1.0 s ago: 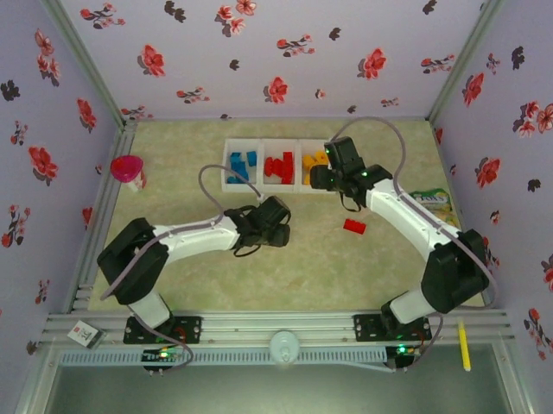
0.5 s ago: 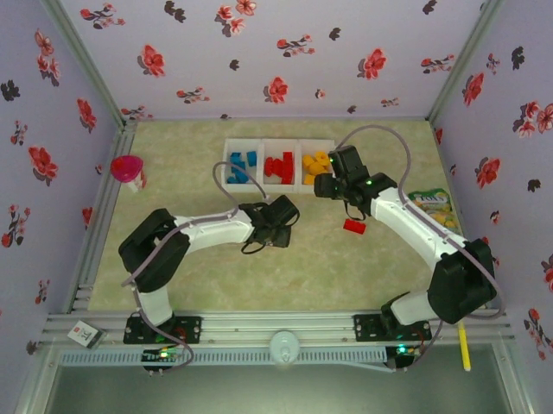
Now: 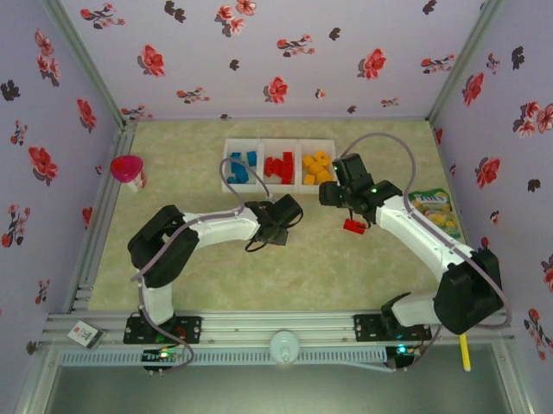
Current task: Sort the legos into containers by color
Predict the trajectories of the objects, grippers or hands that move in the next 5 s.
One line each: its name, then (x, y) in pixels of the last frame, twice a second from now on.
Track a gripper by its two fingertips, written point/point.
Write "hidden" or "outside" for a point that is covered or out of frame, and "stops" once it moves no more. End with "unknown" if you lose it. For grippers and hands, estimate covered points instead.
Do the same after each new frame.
long red lego brick: (354, 226) (354, 226) (354, 226) hidden hidden (354, 226) (354, 226) hidden (336, 225) stops
robot's left gripper: (269, 232)/(277, 234) (266, 203)/(274, 206) (265, 166)/(273, 168) (272, 158)/(279, 160) (271, 154)/(285, 157) (251, 152)/(268, 156) (240, 165)/(258, 169) (239, 166)/(257, 170) (238, 166)/(257, 170) (235, 164)/(255, 167) (233, 164)/(253, 168)
robot's right gripper: (327, 192)/(346, 193) (337, 200)/(356, 201) (339, 209)/(358, 211) (340, 213)/(359, 215) (342, 215)/(361, 218) (348, 220)/(372, 226) (344, 217)/(368, 227) (323, 224)/(345, 231) (325, 222)/(346, 227) (325, 222)/(346, 224) (325, 225)/(341, 226)

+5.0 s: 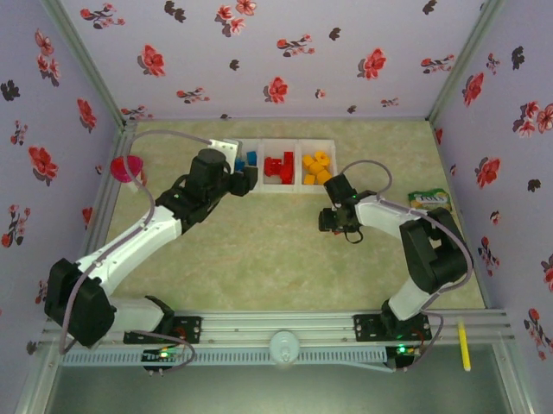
long red lego brick: (336, 225) hidden hidden (276, 163) stops
robot's left gripper: (233, 164)/(253, 168) (232, 165)/(252, 169) (233, 165)/(254, 172) (234, 171)/(255, 183) (237, 173)/(258, 185) (235, 173)/(259, 186) (227, 155)/(259, 169) (186, 137)/(221, 140) (121, 173)/(155, 161) (130, 205)/(161, 194) (136, 201)/(166, 192)
robot's right gripper: (325, 225)/(341, 226) (322, 216)/(327, 216) (299, 168)/(304, 168) (278, 159)/(283, 158) (273, 159)/(287, 157) (286, 152)/(308, 148) (303, 170)/(332, 163) (337, 161)/(371, 160) (365, 170)/(398, 175) (372, 182)/(403, 189) (369, 185)/(400, 190)

